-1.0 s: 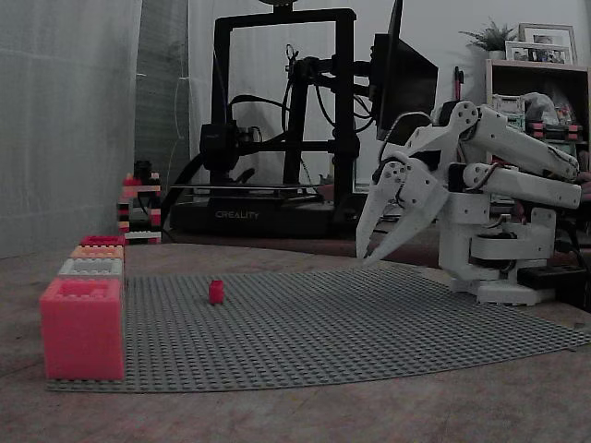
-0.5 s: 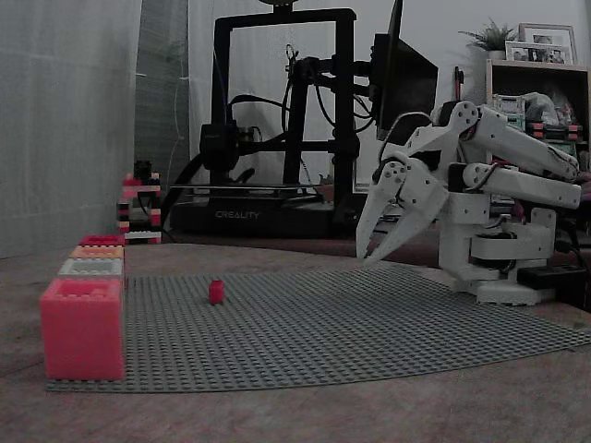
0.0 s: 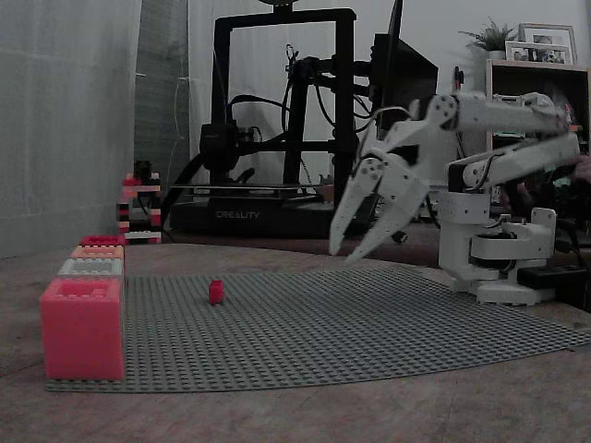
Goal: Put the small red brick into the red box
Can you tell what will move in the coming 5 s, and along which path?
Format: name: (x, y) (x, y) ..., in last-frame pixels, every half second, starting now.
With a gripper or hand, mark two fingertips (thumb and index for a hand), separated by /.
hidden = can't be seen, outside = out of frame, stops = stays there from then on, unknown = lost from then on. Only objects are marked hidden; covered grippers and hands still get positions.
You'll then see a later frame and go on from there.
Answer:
small red brick: (216, 293) (216, 293) (216, 293) (216, 293) (199, 277) (129, 222) hidden hidden hidden hidden hidden
human hand on the left: outside (499, 180)/(492, 177) (493, 186)/(486, 184) (490, 191)/(484, 188) (489, 189)/(483, 186) outside outside outside (504, 169)/(497, 175) outside outside
human hand on the right: (579, 160)/(573, 166) (558, 138)/(551, 143) (547, 136)/(540, 142) (539, 137)/(532, 142) (538, 137)/(531, 142) (535, 137)/(527, 143) (536, 136)/(529, 143) (537, 136)/(530, 142) (570, 143)/(561, 150) (578, 171)/(573, 175) (583, 180)/(577, 184)
gripper: (342, 263)/(335, 258) (279, 260)/(263, 253) (232, 279)/(217, 275) (222, 294)/(206, 290) (203, 285)/(197, 283) (133, 229)/(129, 225) (110, 227)/(107, 222) (108, 223)/(104, 216) (199, 190)/(199, 190) (331, 259)/(331, 259) (359, 265)/(359, 265)

